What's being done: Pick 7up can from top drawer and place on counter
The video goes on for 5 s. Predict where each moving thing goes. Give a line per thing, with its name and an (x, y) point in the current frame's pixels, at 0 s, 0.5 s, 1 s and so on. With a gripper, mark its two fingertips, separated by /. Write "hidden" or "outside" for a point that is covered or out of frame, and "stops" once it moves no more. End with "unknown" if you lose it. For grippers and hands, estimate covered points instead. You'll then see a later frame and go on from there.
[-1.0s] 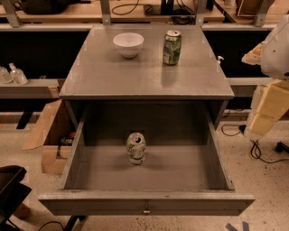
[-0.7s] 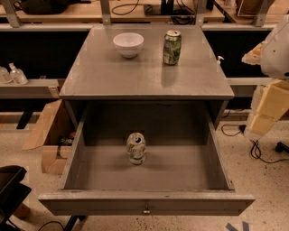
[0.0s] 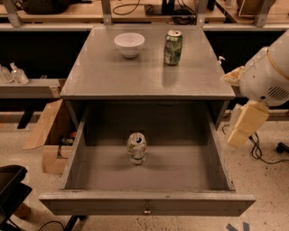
7up can: (136, 148) (136, 148) (136, 148) (136, 148) (136, 148) (136, 148) (136, 148) (136, 148) (136, 148) (136, 148) (129, 149)
robot gripper with yellow fingers: (232, 143)/(222, 79) (203, 163)/(206, 95) (195, 167)/(201, 98) (188, 169)/(197, 100) (174, 177)/(185, 114) (160, 185)/(173, 127) (151, 182)/(165, 129) (145, 175)/(159, 127) (140, 169)/(155, 125) (132, 159)/(142, 132) (122, 153)/(128, 136)

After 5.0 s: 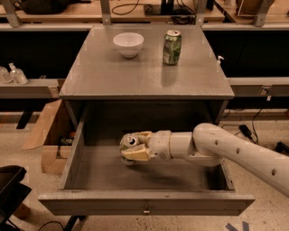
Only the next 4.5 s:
7up can: (129, 149) (123, 138) (121, 110) (118, 82) (110, 68) (103, 55) (100, 58) (100, 65) stops
robot gripper with yellow fingers: (122, 153)/(128, 136) (116, 141)/(123, 122) (112, 112)/(118, 93) (107, 81)/(113, 64) (100, 66)/(105, 52) (92, 51)/(98, 39) (89, 54)/(96, 43) (89, 63)/(96, 51) (89, 65)/(97, 51) (84, 69)/(98, 49)

